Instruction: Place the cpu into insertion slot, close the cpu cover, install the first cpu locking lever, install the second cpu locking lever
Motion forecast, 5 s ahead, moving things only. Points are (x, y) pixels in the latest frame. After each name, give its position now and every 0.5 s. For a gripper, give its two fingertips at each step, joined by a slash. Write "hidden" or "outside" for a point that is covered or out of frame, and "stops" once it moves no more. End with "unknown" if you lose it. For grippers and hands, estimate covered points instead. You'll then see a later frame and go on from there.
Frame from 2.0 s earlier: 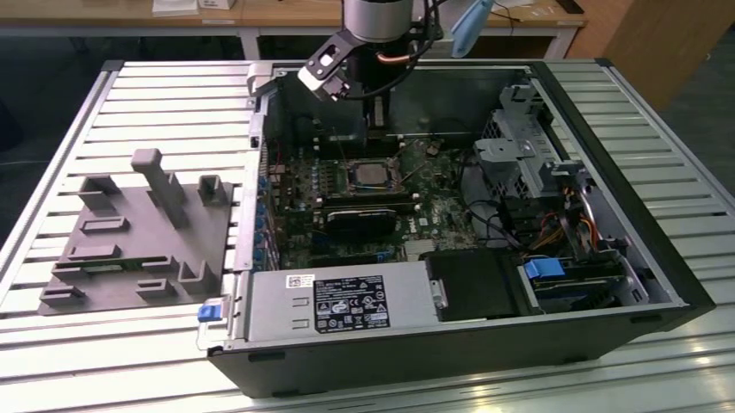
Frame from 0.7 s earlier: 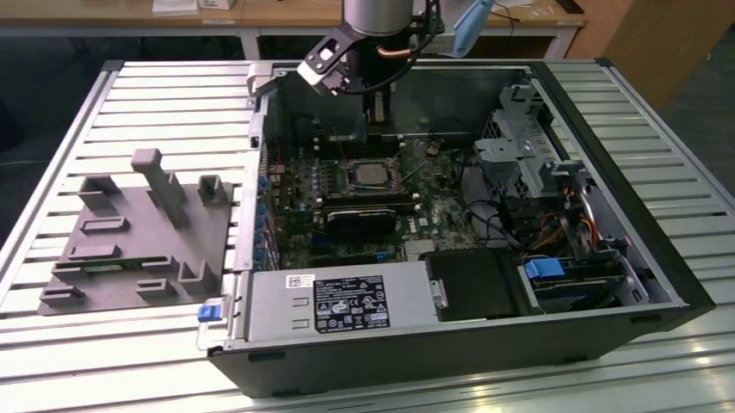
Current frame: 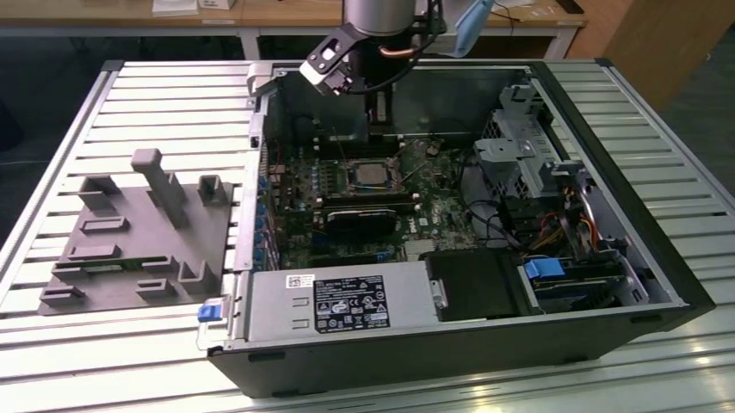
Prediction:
gripper: (376, 150)/(376, 150) (378, 150)/(378, 150) (381, 150)/(381, 149) (383, 149)/(383, 149) (386, 149)/(386, 149) (389, 149)/(389, 149) (393, 149)/(393, 149) (399, 149)/(399, 148) (406, 148)/(406, 148) (412, 148)/(412, 148) (418, 148)/(418, 147)

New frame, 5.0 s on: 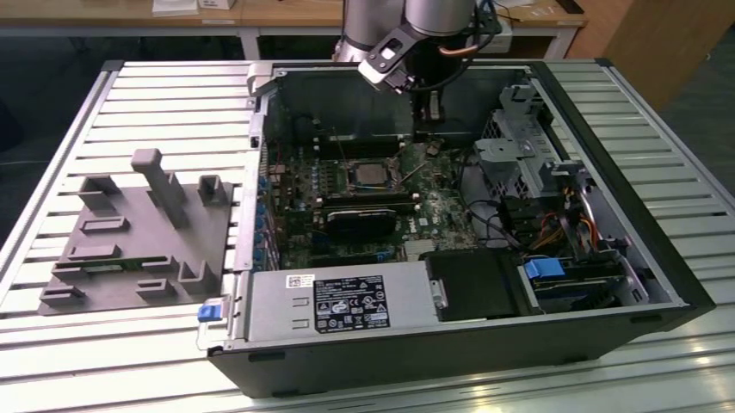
gripper: (418, 148)/(418, 147) (423, 147)/(423, 147) (429, 147)/(429, 147) (433, 147)/(433, 147) (434, 147)/(434, 147) (434, 150)/(434, 150) (435, 153)/(435, 153) (435, 156)/(435, 156) (434, 160)/(434, 160) stops

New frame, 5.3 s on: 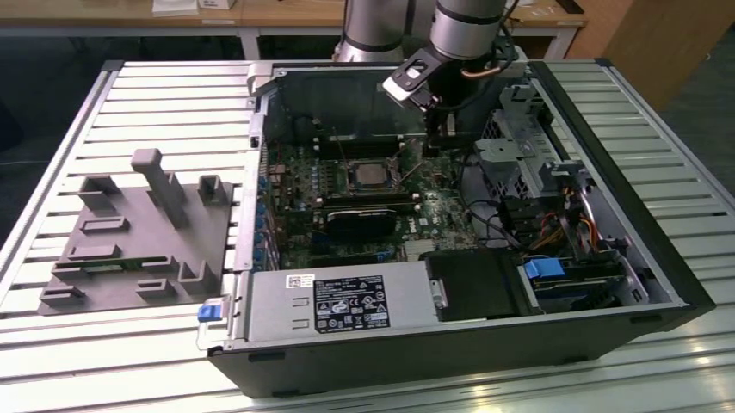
metal cpu locking lever: (410, 172) (408, 171) (406, 171) (404, 171) (401, 170) (398, 170) (394, 170) (392, 170) (389, 171) stops
gripper: (427, 161)/(427, 161) (421, 161)/(421, 161) (421, 161)/(421, 161) (418, 161)/(418, 161) (412, 162)/(412, 162) (406, 162)/(406, 162) (400, 162)/(400, 162) (394, 163)/(394, 163) (390, 163)/(390, 163) stops

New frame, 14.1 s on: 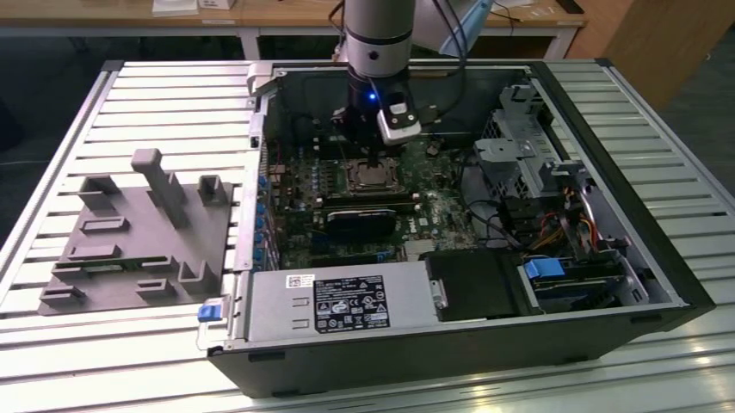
gripper: (374, 168)/(374, 168) (374, 170)/(374, 170) (374, 172)/(374, 172) (373, 173)/(373, 173) (369, 174)/(369, 174) (364, 176)/(364, 176) (360, 178)/(360, 178) stops

